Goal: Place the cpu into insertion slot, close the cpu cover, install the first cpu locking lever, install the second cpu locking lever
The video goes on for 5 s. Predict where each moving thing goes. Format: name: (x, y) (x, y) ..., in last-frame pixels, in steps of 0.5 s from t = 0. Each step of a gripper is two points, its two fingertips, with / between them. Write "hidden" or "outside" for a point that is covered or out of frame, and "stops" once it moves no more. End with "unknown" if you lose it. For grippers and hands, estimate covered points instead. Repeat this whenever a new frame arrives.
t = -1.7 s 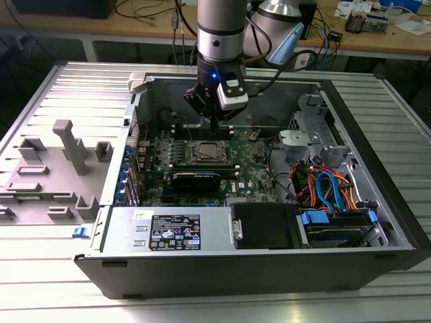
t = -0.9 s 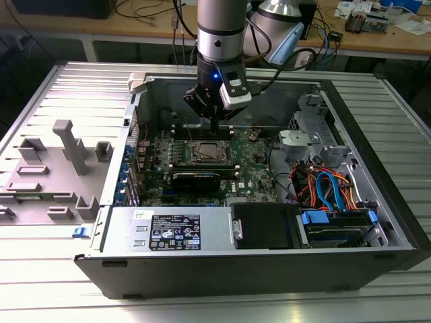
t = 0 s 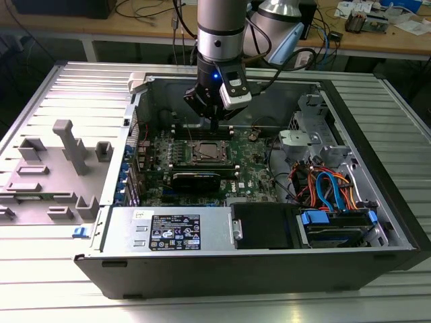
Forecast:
gripper: (214, 130)/(214, 130) (213, 130)/(213, 130) (212, 130)/(212, 130) (212, 130)/(212, 130) (212, 130)/(212, 130) (209, 130)/(208, 130) (206, 131)/(206, 131) (196, 130)/(196, 130) (189, 130)/(189, 130) (183, 130)/(183, 130) (181, 129)/(181, 129)

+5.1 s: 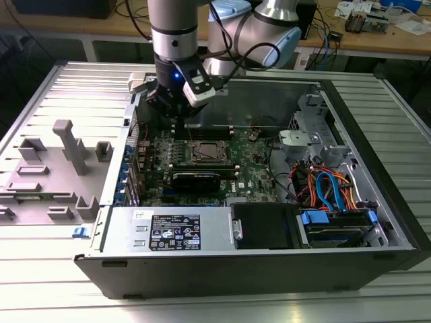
metal CPU locking lever: (189, 130) (189, 130) (189, 130) (189, 130) (192, 130) (196, 131) (203, 133) stops
gripper: (181, 129)/(181, 129) (180, 127)/(180, 127) (180, 124)/(180, 124) (182, 123)/(181, 123) (187, 124)/(187, 124) (191, 124)/(191, 124) (194, 124)/(194, 124) stops

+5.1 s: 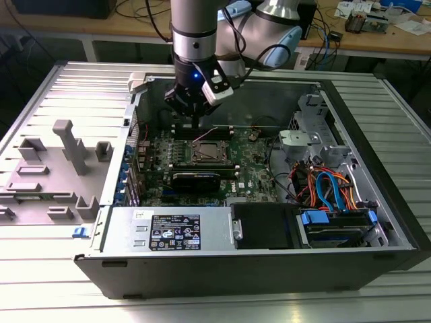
gripper: (195, 127)/(194, 127) (197, 128)/(197, 128) (200, 129)/(200, 129) stops

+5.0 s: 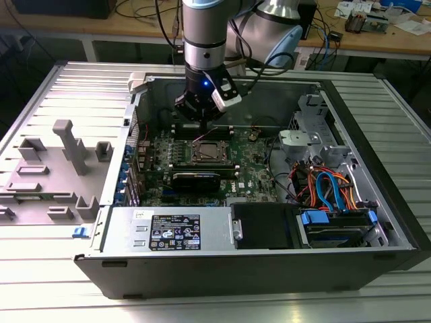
gripper: (202, 131)/(202, 131) (204, 131)/(204, 131) (206, 132)/(205, 132) (207, 132)/(207, 132) (208, 133)/(208, 133) (210, 134)/(209, 134) (211, 135)/(211, 135) (213, 136)/(213, 136) stops

